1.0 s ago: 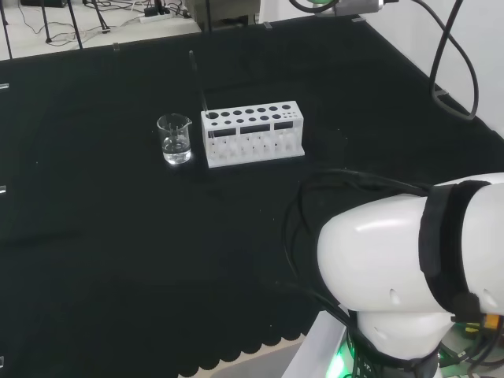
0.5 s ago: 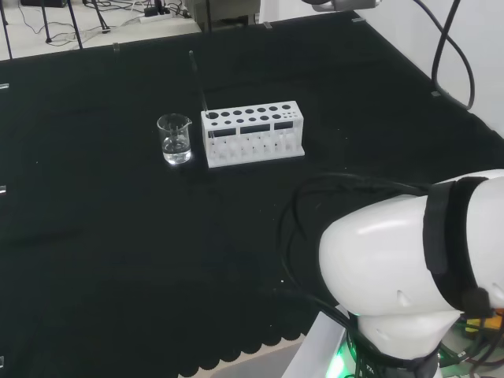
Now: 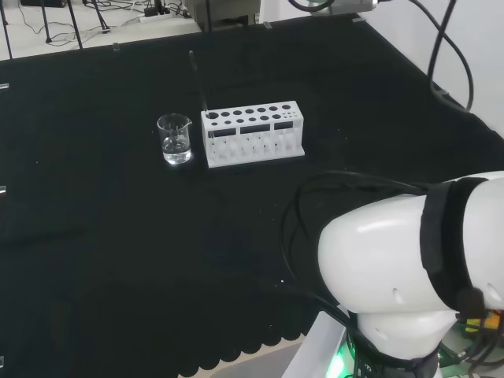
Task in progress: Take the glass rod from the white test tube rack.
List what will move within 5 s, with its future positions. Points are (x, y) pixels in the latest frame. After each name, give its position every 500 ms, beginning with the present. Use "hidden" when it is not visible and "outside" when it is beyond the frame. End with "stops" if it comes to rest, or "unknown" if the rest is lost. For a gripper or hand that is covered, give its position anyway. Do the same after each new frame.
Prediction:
robot's hand: outside outside outside outside outside outside outside outside outside (162, 3) (163, 15)

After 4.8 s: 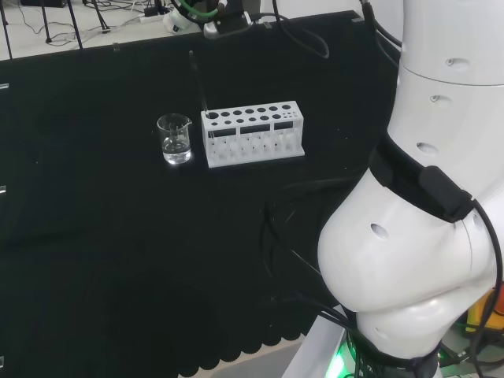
robot's hand: (163, 13) (165, 22) (171, 38) (181, 49) (179, 55) (190, 65) (184, 68) (193, 64) (198, 70) (202, 70) (204, 67)

